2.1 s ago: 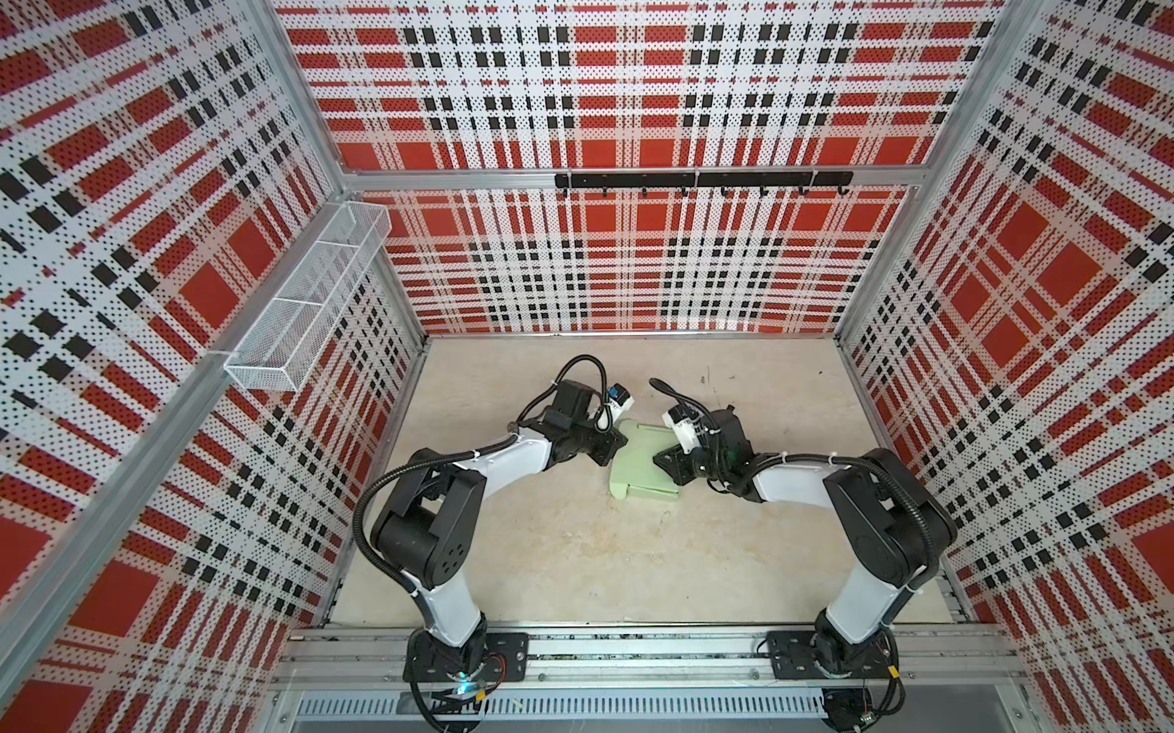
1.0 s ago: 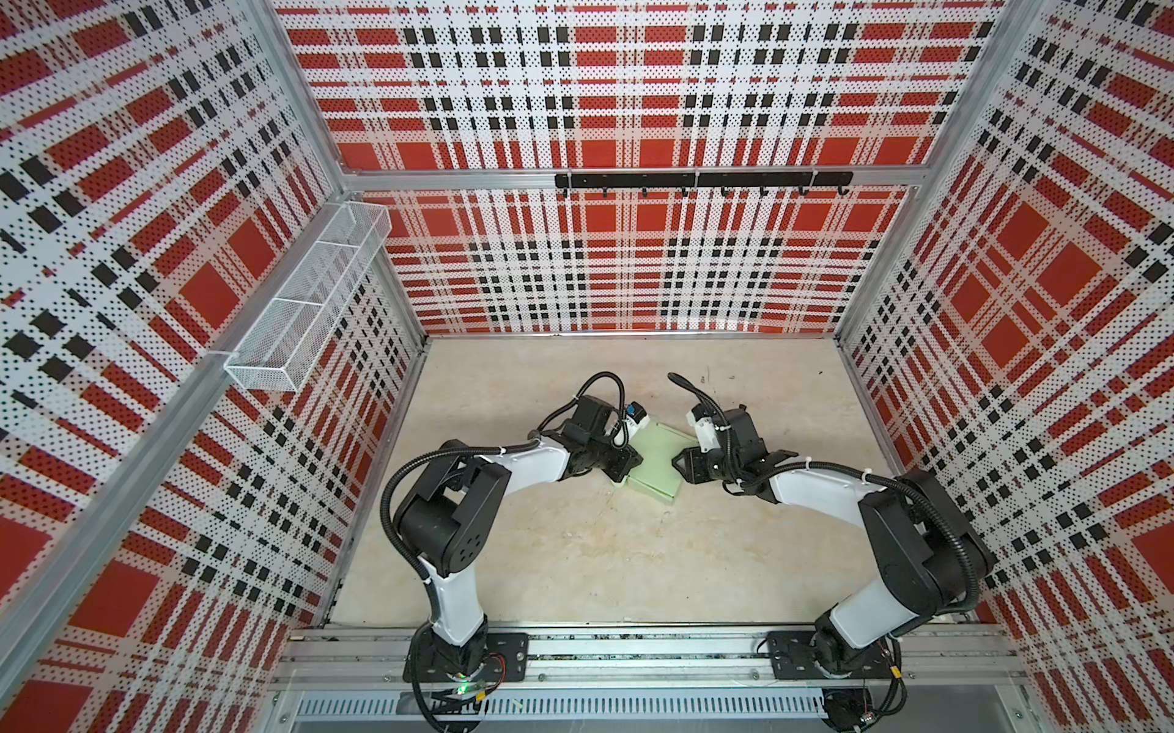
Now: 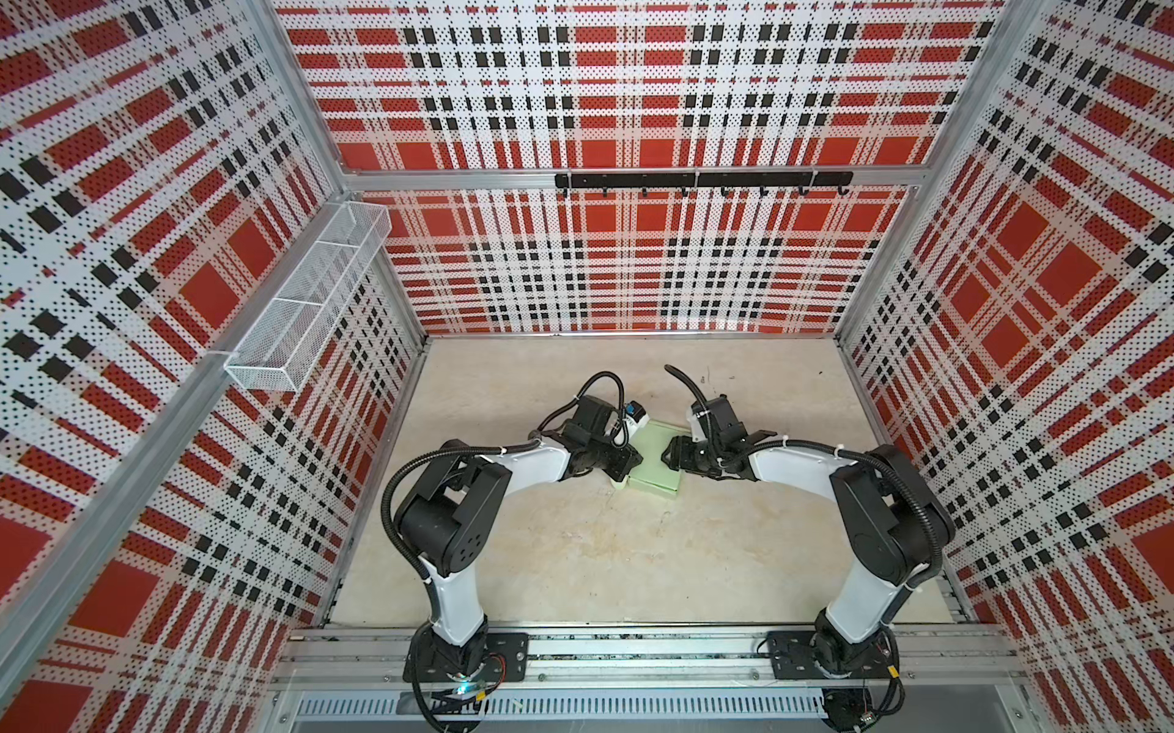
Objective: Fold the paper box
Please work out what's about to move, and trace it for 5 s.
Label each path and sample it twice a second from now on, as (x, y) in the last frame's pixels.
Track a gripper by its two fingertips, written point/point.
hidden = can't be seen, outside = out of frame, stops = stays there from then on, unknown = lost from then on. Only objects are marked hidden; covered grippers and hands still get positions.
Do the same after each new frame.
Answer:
robot's left gripper: (640, 459)/(642, 461) (635, 446)/(647, 454) (592, 442)/(617, 446) (604, 451)/(623, 449) (617, 454)/(635, 450) (621, 450)/(633, 447) stops
robot's right gripper: (663, 458)/(684, 463) (660, 453)/(680, 452) (654, 450)/(672, 444) (653, 448)/(671, 440) (655, 447)/(675, 438) (674, 440)/(699, 420) (657, 502)/(664, 463) (655, 481)/(660, 446) stops

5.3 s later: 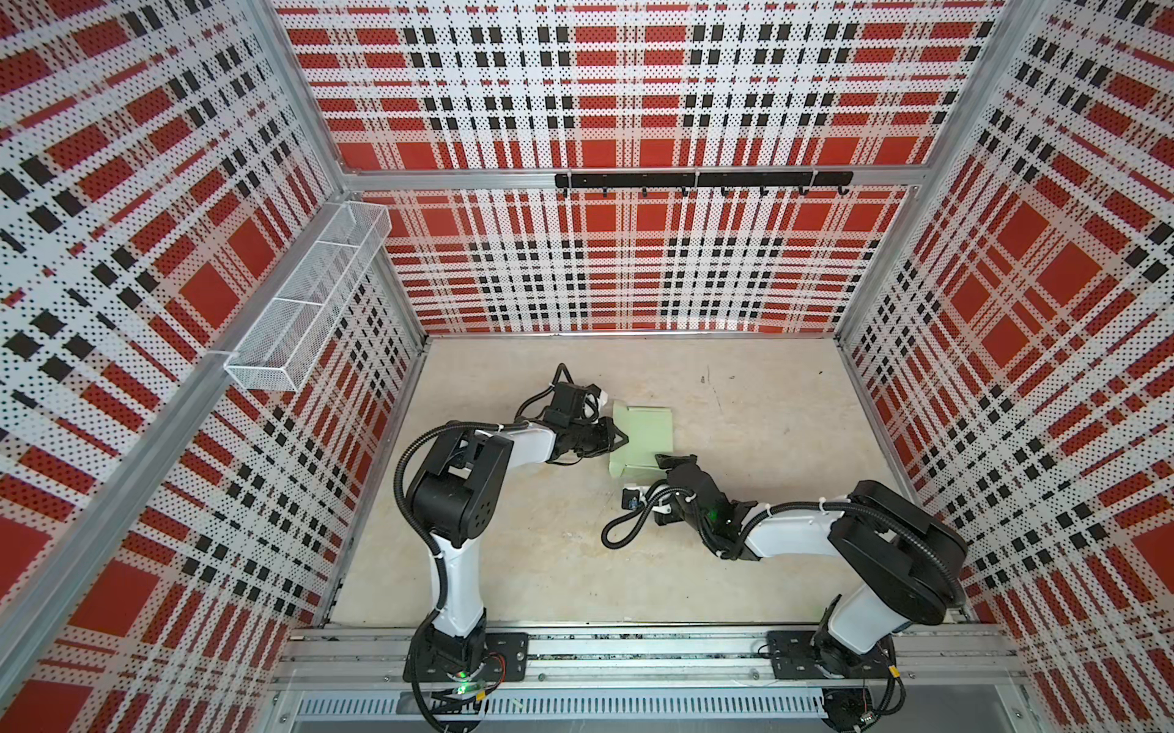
light green paper box: (642, 442) (640, 440) (639, 438) (636, 434) (634, 434) (634, 430) (638, 418) (637, 406) (635, 393) (637, 410) (632, 419)
robot's left gripper: (623, 441)/(626, 440) (621, 440)/(623, 439) (621, 439)/(623, 438) (618, 435)/(621, 434) (610, 440)/(623, 435) (575, 403)/(598, 397) (515, 387)/(539, 382) (564, 397)/(584, 410) (588, 378)/(601, 401) (602, 370)/(608, 389) (616, 389)/(618, 417)
robot's right gripper: (655, 494)/(659, 457) (661, 478)/(660, 445) (660, 468)/(657, 438) (653, 460)/(651, 436) (652, 459)/(651, 443) (650, 460)/(651, 443) (644, 439)/(656, 423) (660, 421)/(672, 409) (665, 403)/(671, 390) (663, 398)/(666, 387) (657, 404)/(658, 393)

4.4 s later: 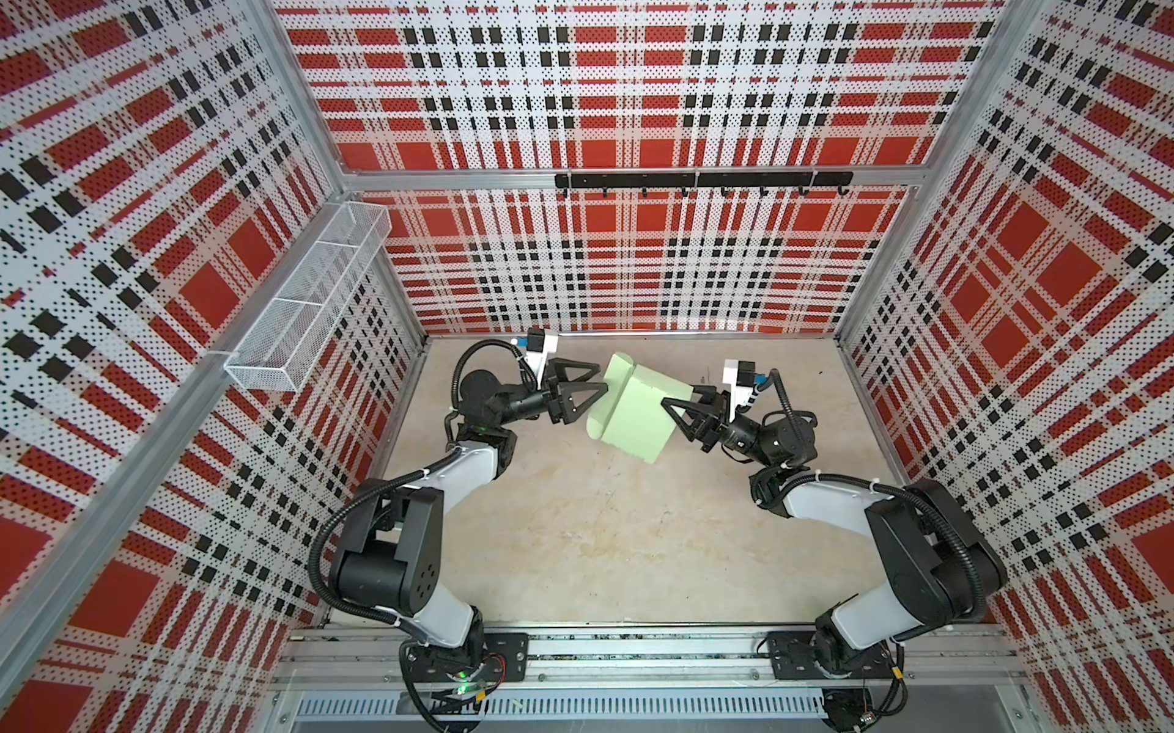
light green paper box: (638, 409) (633, 418) (629, 421) (627, 421) (628, 424) (630, 454) (627, 471) stops
robot's left gripper: (599, 368)/(606, 386) (613, 385)/(616, 411) (622, 403)/(622, 422) (622, 409)/(622, 421) (621, 395)/(626, 405) (636, 445)/(639, 461) (638, 461)/(639, 479) (639, 458)/(641, 478) (643, 459)/(645, 478) (644, 456)/(647, 478) (635, 450)/(640, 470)
robot's right gripper: (664, 399)/(668, 387) (658, 404)/(661, 393) (655, 406)/(655, 395) (658, 406)/(659, 389) (696, 414)/(705, 402) (704, 418)/(717, 418) (680, 453)/(696, 457) (665, 461)/(682, 464) (665, 454)/(683, 457) stops

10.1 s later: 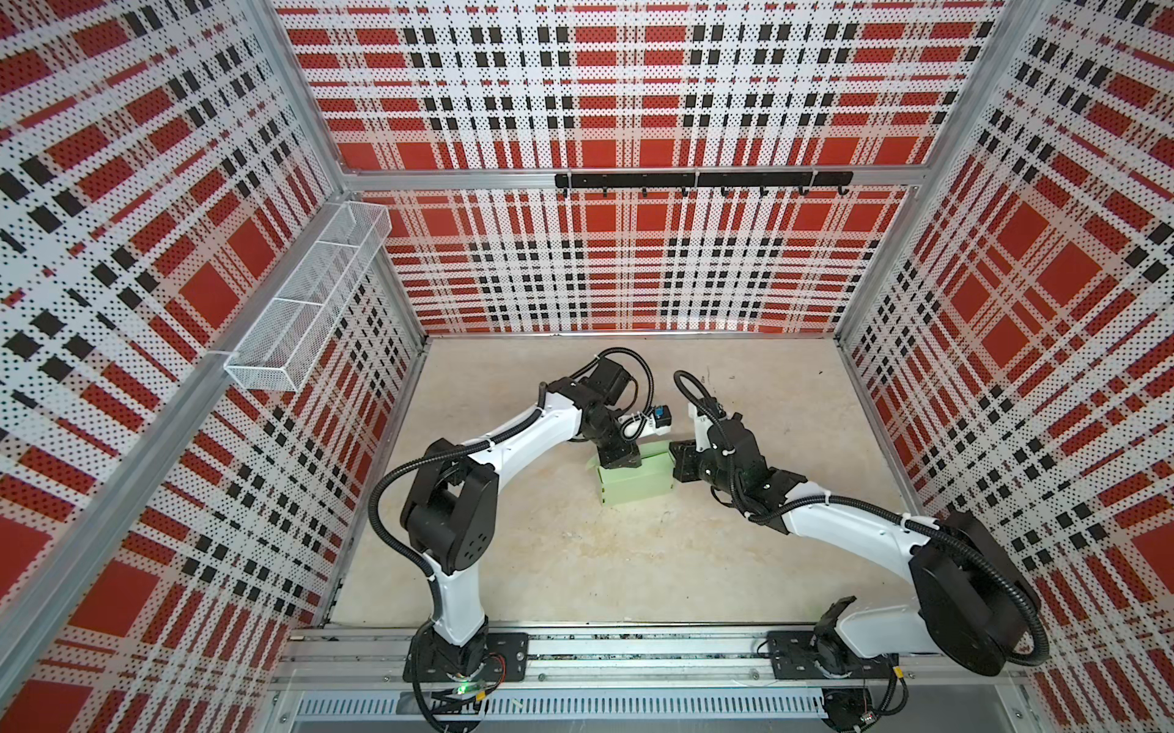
robot's left gripper: (635, 451)/(639, 466) (636, 450)/(640, 468) (638, 450)/(644, 470) (631, 426)/(640, 449) (591, 426)/(605, 446) (587, 445)/(601, 460) (589, 451)/(598, 460) (598, 459)/(598, 460) (602, 456)/(602, 456) (602, 448)/(602, 448) (602, 460)/(603, 460)

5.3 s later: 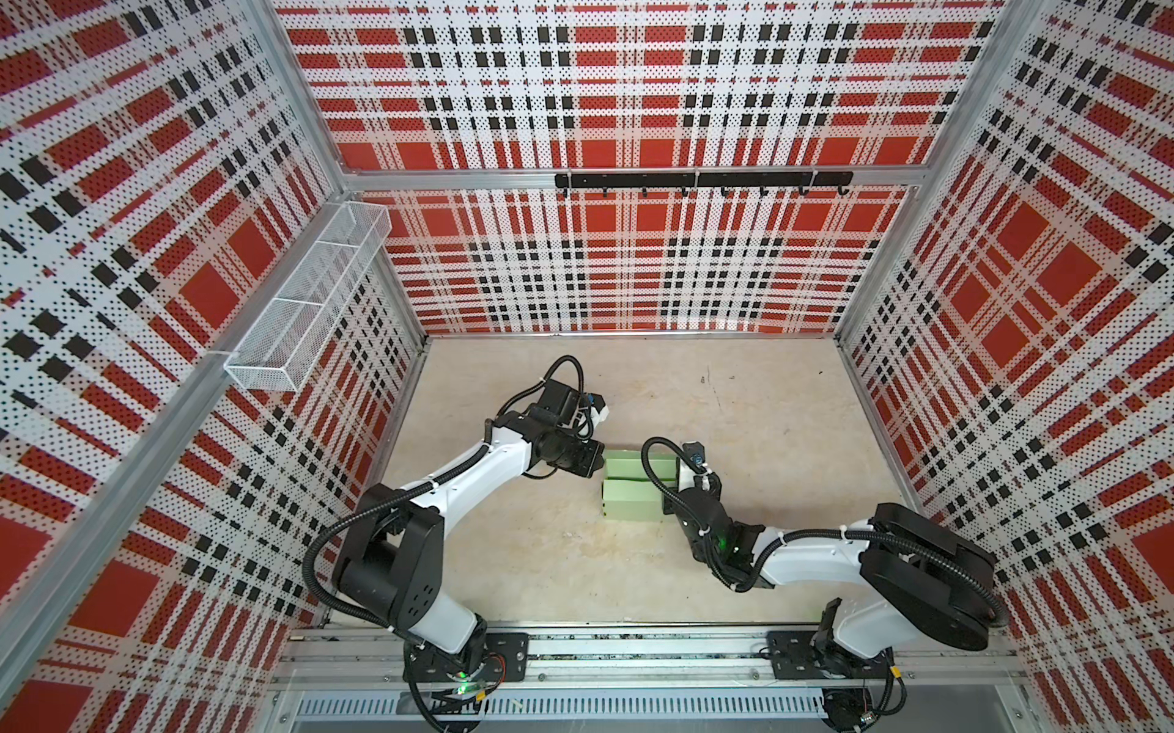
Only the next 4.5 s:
light green paper box: (640, 484) (646, 482) (652, 479) (656, 471) (659, 469) (661, 467) (661, 461) (657, 459) (648, 459) (643, 454)
robot's left gripper: (602, 464)/(603, 465) (605, 463)/(607, 464) (607, 463)/(608, 463) (610, 459)/(611, 459) (610, 457)/(612, 458) (613, 456)/(614, 457) (613, 454)/(615, 455) (613, 454)/(614, 454) (607, 448)/(608, 449) (607, 436)/(610, 438)
robot's right gripper: (677, 460)/(677, 460) (679, 460)/(710, 454) (691, 493)/(714, 487) (674, 507)/(698, 499) (686, 503)/(720, 487) (689, 483)/(719, 462) (670, 475)/(686, 449) (668, 471)/(678, 449) (665, 468)/(669, 454) (660, 468)/(665, 455)

